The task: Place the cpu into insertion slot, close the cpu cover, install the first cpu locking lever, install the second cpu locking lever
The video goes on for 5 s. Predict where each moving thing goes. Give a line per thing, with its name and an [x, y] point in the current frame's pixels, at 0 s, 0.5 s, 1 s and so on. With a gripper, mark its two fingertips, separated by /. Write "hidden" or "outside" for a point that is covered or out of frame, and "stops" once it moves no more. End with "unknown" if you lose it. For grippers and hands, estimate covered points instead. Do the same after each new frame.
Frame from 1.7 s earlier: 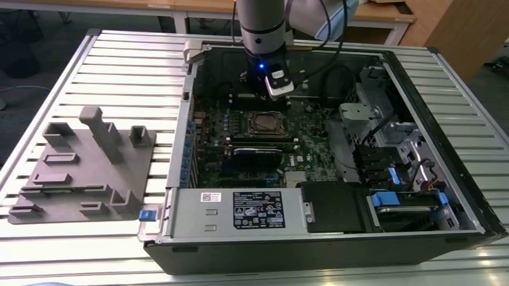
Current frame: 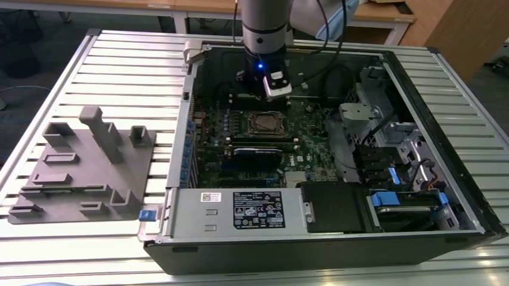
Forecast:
gripper: [265, 109]/[265, 109] [262, 109]/[262, 109] [260, 109]/[260, 109] [259, 109]/[259, 109] [257, 109]/[257, 109] [255, 109]/[255, 109] [254, 109]/[253, 109] [252, 109]/[252, 109] [251, 109]/[250, 109] stops

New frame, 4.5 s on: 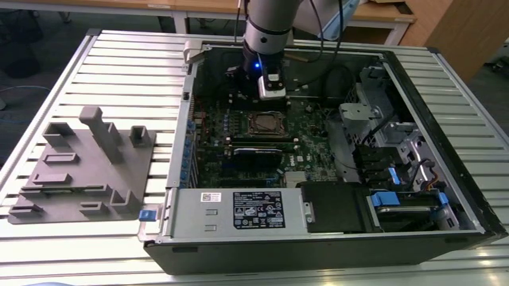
gripper: [249, 109]/[249, 109] [248, 109]/[248, 109] [247, 109]/[247, 109] [246, 109]/[245, 108] [244, 108]/[244, 108] [243, 108]/[243, 108] [241, 108]/[241, 108] stops

